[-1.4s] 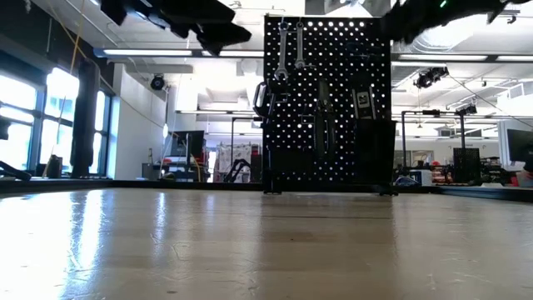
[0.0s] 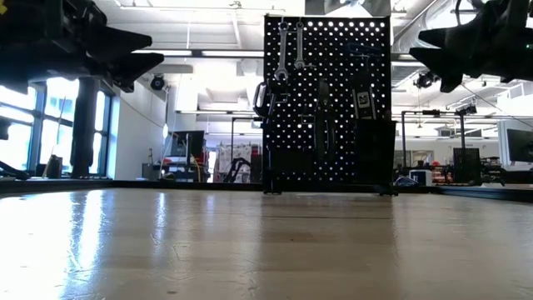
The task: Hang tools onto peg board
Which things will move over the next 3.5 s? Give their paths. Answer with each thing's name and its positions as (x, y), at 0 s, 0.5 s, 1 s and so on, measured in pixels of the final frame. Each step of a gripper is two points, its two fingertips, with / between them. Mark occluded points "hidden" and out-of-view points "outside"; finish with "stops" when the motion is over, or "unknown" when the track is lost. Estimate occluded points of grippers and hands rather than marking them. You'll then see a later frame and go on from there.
robot's right gripper: (418, 36)/(409, 51) (414, 59)/(407, 73) stops

